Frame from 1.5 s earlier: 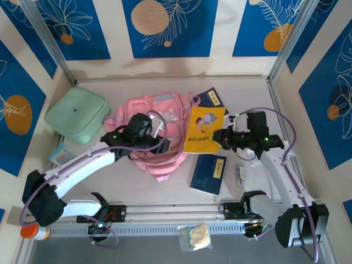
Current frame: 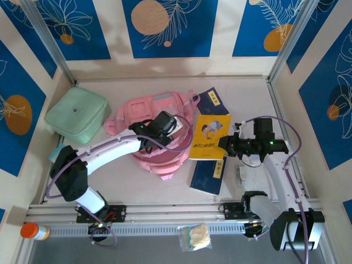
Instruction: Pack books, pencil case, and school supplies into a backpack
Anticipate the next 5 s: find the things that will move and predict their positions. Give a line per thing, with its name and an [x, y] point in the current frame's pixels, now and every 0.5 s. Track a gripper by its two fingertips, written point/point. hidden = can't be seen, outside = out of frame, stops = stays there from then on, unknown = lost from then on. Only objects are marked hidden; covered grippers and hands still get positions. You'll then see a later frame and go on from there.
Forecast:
pink backpack: [154, 130] [154, 129] [153, 129] [153, 129] [154, 128] [154, 127] [154, 128] [150, 130] [146, 132] stops
yellow book: [210, 137] [191, 135] [171, 133] [163, 134] [162, 132] [159, 127] [158, 124] hidden hidden hidden hidden
left gripper: [170, 142]/[168, 146] [166, 134]/[164, 137] [162, 125]/[160, 127] [160, 120]/[158, 123] [160, 119]/[158, 122] [160, 118]/[158, 121] [161, 119]/[159, 122] [160, 132]/[158, 135] [172, 140]/[169, 148] [182, 151]/[179, 159] [191, 163]/[189, 169]
right gripper: [215, 141]/[216, 144] [194, 137]/[195, 140] [173, 134]/[174, 136] [166, 138]/[169, 143] [168, 138]/[172, 144] [170, 131]/[172, 136] [173, 130]/[175, 135] [188, 134]/[191, 139] [209, 151]/[216, 160] [208, 159]/[218, 168] [207, 166]/[220, 176]

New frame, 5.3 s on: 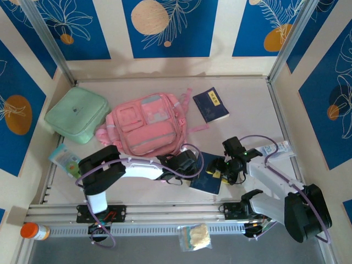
dark blue book with yellow label: [207, 173] [207, 170] [207, 167] [199, 149] [185, 136] [186, 130] [189, 127] [190, 126] [201, 127] [211, 129] [205, 136]
left gripper: [197, 169]/[195, 175] [196, 169]/[194, 175] [195, 169]/[194, 174] [191, 152]/[188, 158] [185, 145]/[182, 150] [185, 142]/[183, 145] [187, 139]/[186, 142] [187, 138]/[185, 143] [180, 144]/[177, 151] [174, 149]/[170, 155] [169, 142]/[166, 147]
right gripper: [206, 171]/[221, 181] [210, 169]/[219, 175] [214, 166]/[217, 169] [208, 149]/[209, 151] [196, 137]/[198, 140] [196, 133]/[203, 141] [192, 136]/[200, 144] [191, 140]/[194, 143] [202, 139]/[203, 141] [211, 141]/[212, 142] [206, 146]/[207, 148]

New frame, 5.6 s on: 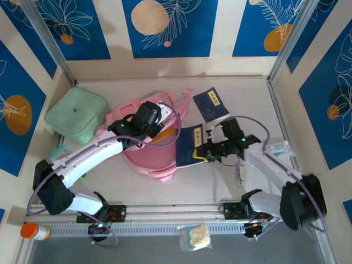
dark blue book with yellow label: [190, 146] [163, 133] [163, 132] [161, 129] hidden hidden hidden hidden hidden hidden hidden
left gripper: [162, 128]/[160, 131] [161, 125]/[159, 128] [161, 125]/[159, 128] [160, 124]/[159, 127] [159, 132]/[158, 134] [178, 135]/[176, 139] [201, 130]/[199, 136] [210, 124]/[207, 130] [207, 116]/[204, 120] [205, 113]/[203, 117] [204, 113]/[202, 117]
right gripper: [193, 155]/[194, 156] [166, 140]/[167, 142] [169, 146]/[171, 151] [169, 142]/[171, 147] [185, 133]/[188, 138] [207, 117]/[213, 123] [217, 103]/[227, 113] [216, 101]/[230, 115] [214, 106]/[226, 117] [212, 107]/[223, 116] [210, 105]/[219, 112]

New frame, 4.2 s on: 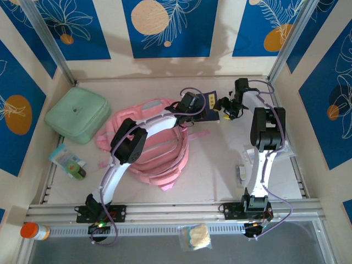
dark blue book with yellow label: [205, 107] [205, 107] [204, 106] [204, 106] [205, 105] [208, 104] [191, 115] [172, 117] [172, 115] [179, 118] [178, 120]
left gripper: [206, 112]/[203, 117] [205, 113]/[202, 117] [203, 113]/[201, 117] [203, 113]/[201, 117] [204, 112]/[202, 117] [192, 106]/[189, 114] [173, 115]/[162, 135] [169, 109]/[160, 127] [169, 114]/[166, 118] [176, 116]/[174, 118] [176, 118]/[173, 121]
right gripper: [213, 108]/[225, 118] [211, 106]/[221, 114] [209, 104]/[218, 111] [212, 106]/[214, 108] [214, 104]/[215, 106] [216, 100]/[217, 102] [200, 114]/[201, 115] [189, 124]/[190, 126] [187, 124]/[191, 128] [185, 125]/[198, 136] [187, 129]/[190, 133]

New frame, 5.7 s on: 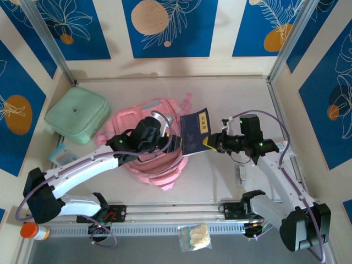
dark blue book with yellow label: [196, 132] [200, 135] [204, 139] [208, 142] [193, 140] [178, 138] [163, 136] [161, 135] [158, 133] hidden hidden
left gripper: [182, 140]/[180, 146] [180, 144]/[178, 150] [178, 148]/[176, 153] [177, 152]/[174, 156] [172, 145]/[169, 149] [167, 138]/[165, 141] [162, 130]/[160, 133] [162, 130]/[160, 133] [161, 130]/[159, 133] [164, 135]/[161, 139] [168, 143]/[165, 150]
right gripper: [203, 142]/[204, 144] [206, 145]/[208, 147] [210, 148]/[211, 150] [213, 152]/[215, 153] [199, 148]/[200, 150] [184, 144]/[186, 146] [169, 140]/[171, 142] [167, 142]/[169, 145] [164, 144]/[166, 148] [175, 147]/[178, 152] [195, 151]/[197, 157]

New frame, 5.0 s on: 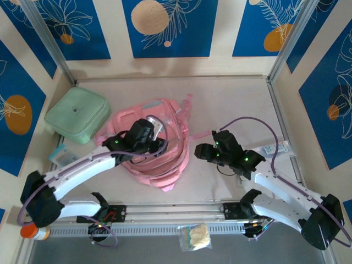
pink backpack: [149, 140] [149, 140] [149, 140] [149, 140] [152, 139] [163, 129] [166, 127] [168, 125] [171, 125] [174, 127] [176, 128]
left gripper: [168, 143]/[165, 150] [140, 150]/[137, 158] [126, 151]/[123, 159] [120, 144]/[118, 153] [122, 143]/[119, 151] [143, 148]/[140, 156] [143, 147]/[138, 158] [144, 145]/[139, 157] [149, 147]/[144, 157] [154, 149]/[150, 157] [157, 151]/[153, 157]
right gripper: [195, 151]/[197, 157] [182, 147]/[186, 154] [176, 147]/[186, 155] [173, 149]/[190, 157] [172, 152]/[190, 161] [191, 129]/[207, 139] [186, 138]/[202, 148] [178, 148]/[191, 155] [173, 153]/[183, 159] [168, 156]/[174, 162] [166, 158]/[169, 163]

